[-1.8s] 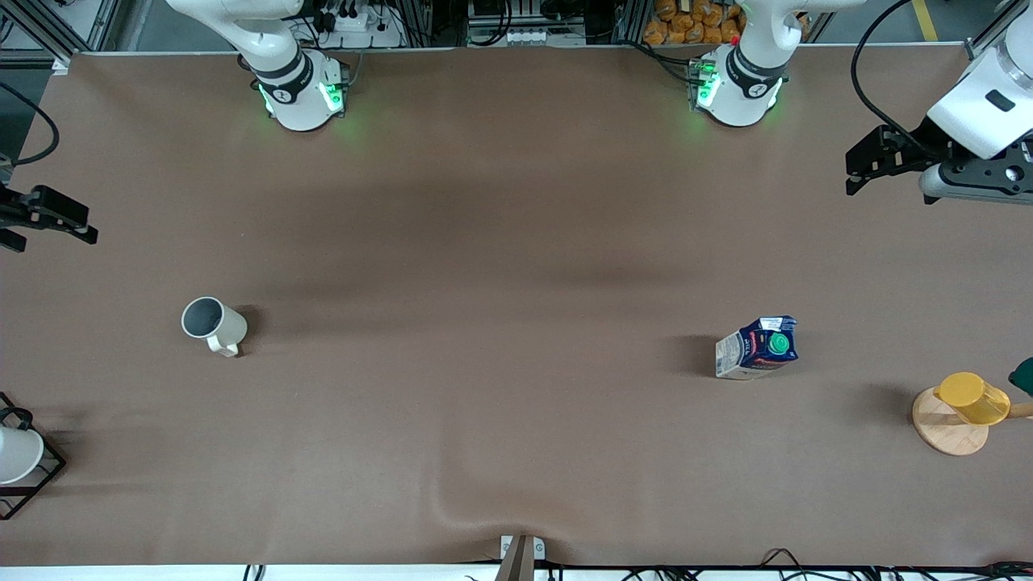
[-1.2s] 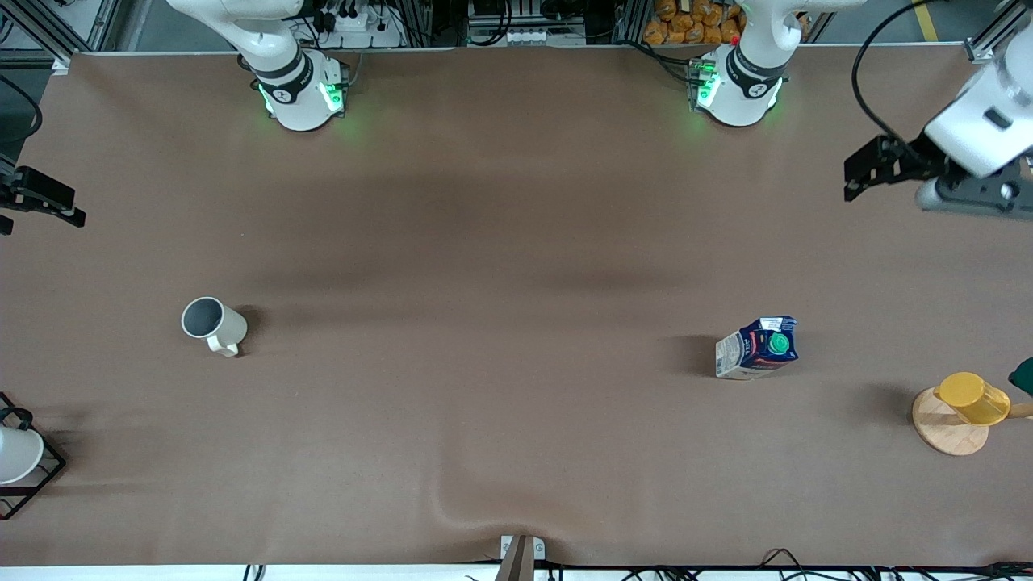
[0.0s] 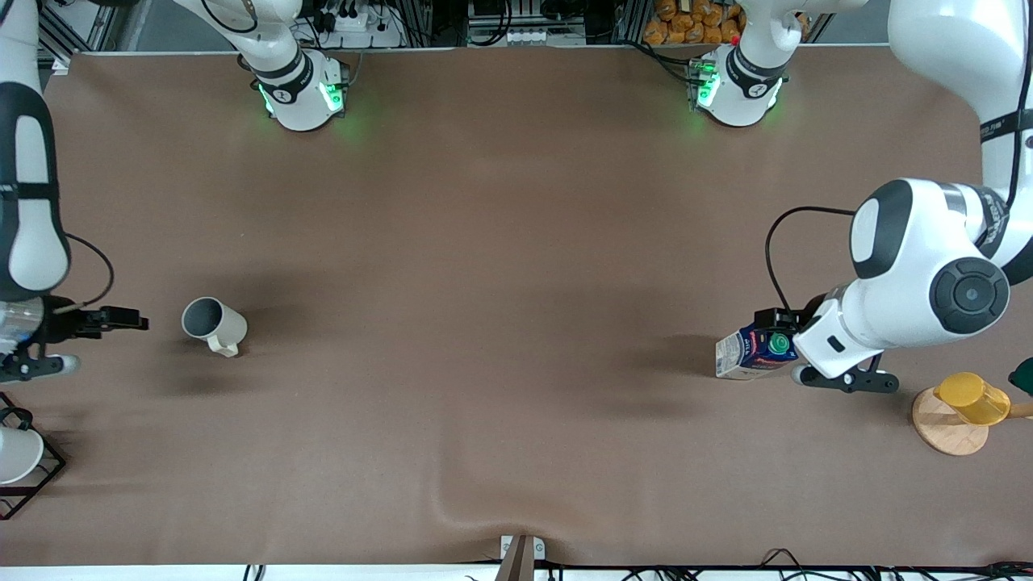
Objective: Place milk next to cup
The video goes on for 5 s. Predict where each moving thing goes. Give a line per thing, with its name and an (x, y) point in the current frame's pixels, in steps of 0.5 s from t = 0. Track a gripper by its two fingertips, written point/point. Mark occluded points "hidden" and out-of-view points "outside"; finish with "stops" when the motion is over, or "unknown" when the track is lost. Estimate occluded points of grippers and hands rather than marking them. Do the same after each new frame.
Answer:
grey-white mug: (213, 324) (213, 324) (215, 325) (230, 331) (247, 331) (252, 331) (278, 326) (353, 317) (465, 312) (504, 318) (504, 318)
blue and white milk carton: (755, 349) (755, 349) (756, 349) (759, 352) (745, 348) (732, 344) (726, 342) (722, 339) (697, 327) (688, 322) (667, 310)
robot's left gripper: (763, 327)/(817, 331) (759, 334)/(810, 338) (747, 338)/(791, 341) (760, 344)/(779, 345) (766, 345)/(784, 345) (730, 328)/(748, 329) (732, 329)/(750, 329) (731, 326)/(749, 326) (700, 312)/(718, 311) (694, 308)/(712, 307) (677, 299)/(695, 298)
robot's right gripper: (100, 333)/(144, 325) (138, 341)/(178, 332) (179, 341)/(199, 336) (193, 333)/(198, 331) (179, 334)/(212, 324) (211, 328)/(239, 321) (244, 324)/(246, 324) (324, 304)/(326, 305) (451, 297)/(452, 298) (484, 303)/(492, 309) (392, 298)/(429, 325)

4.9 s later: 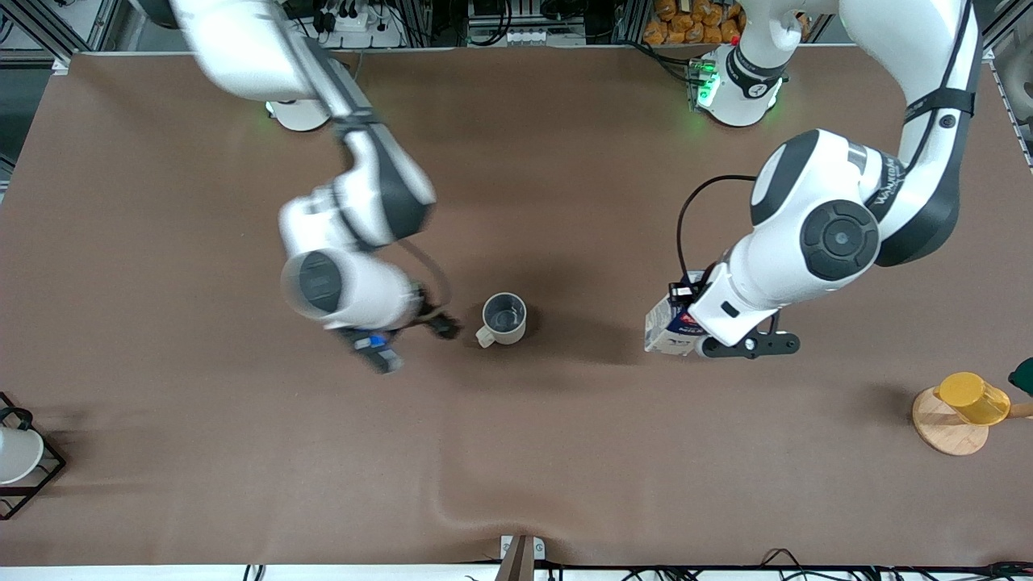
blue and white milk carton: (680, 318) (596, 266) (529, 244) (507, 254) (510, 267) stops
robot's left gripper: (683, 302)/(701, 301) (590, 242)/(608, 242) (511, 213)/(527, 213) (498, 242)/(513, 241) (502, 249)/(517, 248) (501, 257)/(517, 256) (496, 258)/(518, 256) (474, 254)/(524, 252) (626, 329)/(683, 317) (774, 318)/(836, 312) (884, 202)/(959, 202)
robot's right gripper: (420, 297)/(453, 322) (227, 329)/(270, 341) (119, 341)/(163, 336) (54, 259)/(107, 250) (30, 230)/(91, 225) stops

